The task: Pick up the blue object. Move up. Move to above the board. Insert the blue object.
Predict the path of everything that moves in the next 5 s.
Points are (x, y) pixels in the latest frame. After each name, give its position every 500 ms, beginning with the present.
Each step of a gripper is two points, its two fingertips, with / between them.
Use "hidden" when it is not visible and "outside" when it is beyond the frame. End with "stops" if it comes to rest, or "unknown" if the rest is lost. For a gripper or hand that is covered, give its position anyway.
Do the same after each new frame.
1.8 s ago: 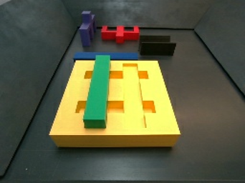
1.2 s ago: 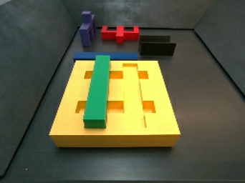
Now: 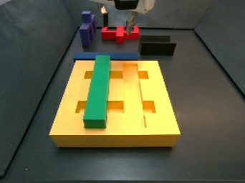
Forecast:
long blue bar: (106, 60) (106, 60) (106, 60) (106, 60) (106, 60) (106, 60) (106, 60) (106, 60) (107, 57) (109, 55) (109, 52)
robot gripper: (106, 27)/(128, 34) (107, 31)/(121, 41) (107, 34)/(115, 47) (102, 39)/(103, 52) (102, 47)/(102, 59) (104, 52)/(103, 65) (104, 55)/(104, 66) (103, 58)/(103, 66) (103, 55)/(103, 62) (106, 53)/(106, 60) (107, 49)/(107, 56)

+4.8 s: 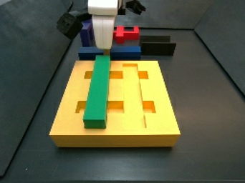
long blue bar: (109, 54) (109, 48) (109, 42) hidden hidden hidden hidden hidden hidden (121, 4) (127, 22)
robot gripper: (107, 52)/(107, 59) (107, 45)/(106, 51) (106, 38)/(106, 44) outside outside outside outside outside outside outside (116, 30)/(142, 29)

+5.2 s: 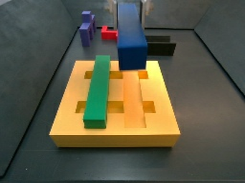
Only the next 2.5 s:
long blue bar: (131, 35) (132, 68) (133, 80) (134, 89) (135, 90) (132, 92)
robot gripper: (116, 30)/(142, 29) (119, 64)/(142, 63) (121, 76)/(142, 75) (122, 86)/(143, 85) (124, 87)/(145, 86) (122, 89)/(142, 88)

